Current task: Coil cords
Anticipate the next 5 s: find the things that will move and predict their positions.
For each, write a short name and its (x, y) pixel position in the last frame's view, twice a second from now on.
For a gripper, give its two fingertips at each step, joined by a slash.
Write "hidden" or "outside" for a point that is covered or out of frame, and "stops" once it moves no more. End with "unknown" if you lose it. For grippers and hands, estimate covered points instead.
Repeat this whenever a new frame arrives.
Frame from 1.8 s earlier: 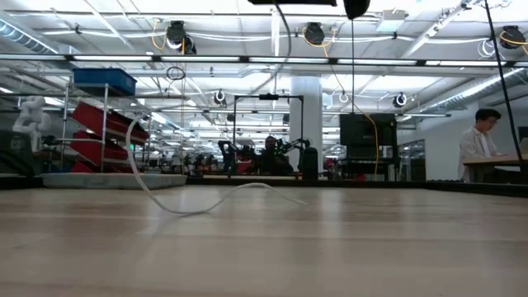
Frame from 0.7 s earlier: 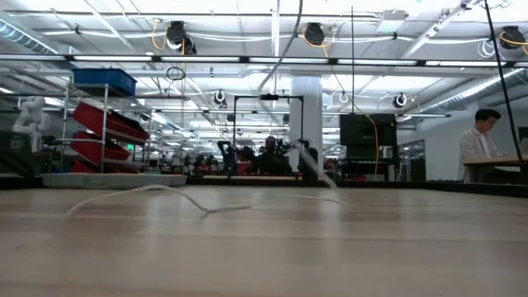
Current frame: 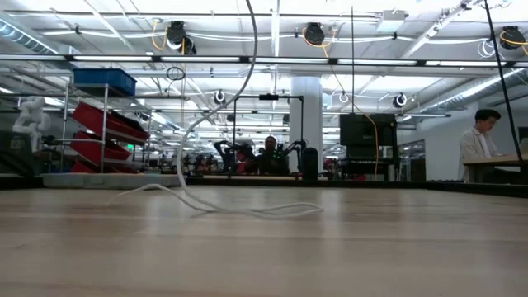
white cord: (223, 157) (226, 159) (229, 162) (230, 162) (231, 162) (236, 154) (239, 150) (234, 160) (239, 162) (253, 160) (269, 157)

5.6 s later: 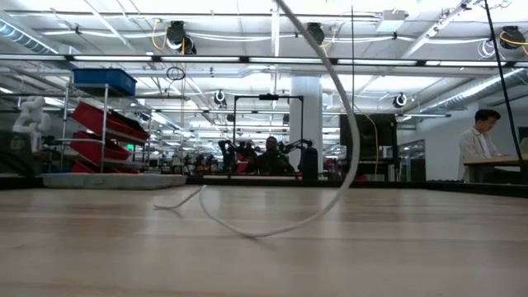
white cord: (289, 153) (214, 144) (196, 169) (176, 175) (153, 181) (155, 180) stops
right black gripper: outside outside outside (306, 30)/(301, 20) (365, 64)/(357, 50) outside outside outside outside outside outside

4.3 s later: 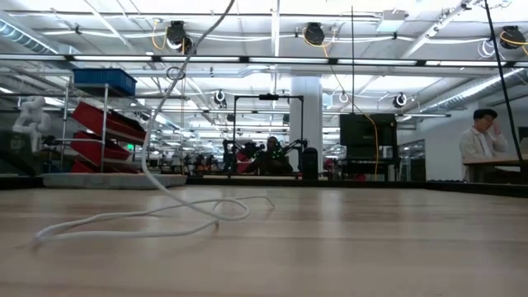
white cord: (163, 177) (158, 179) (163, 180) (170, 182) (175, 182) (179, 182) (182, 182) (185, 184) (186, 184) (188, 185) (192, 186)

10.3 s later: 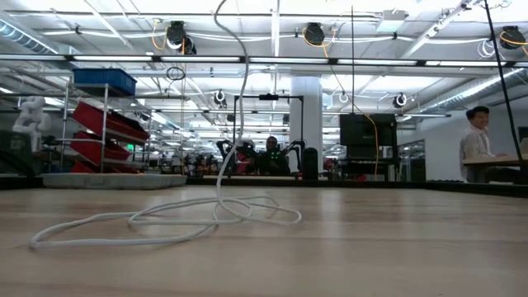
white cord: (187, 186) (188, 186) (191, 186) (194, 186) (195, 186) (201, 185) (197, 186) (186, 188) (182, 188) (184, 183) (186, 183)

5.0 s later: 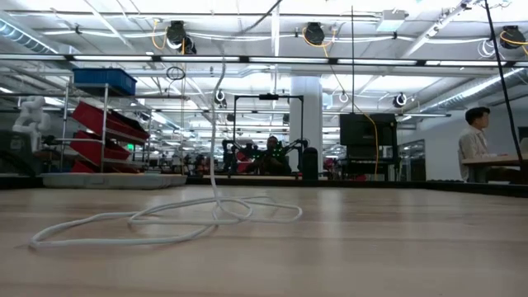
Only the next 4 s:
white cord: (186, 183) (194, 181) (197, 180) (201, 180) (208, 180) (212, 180) stops

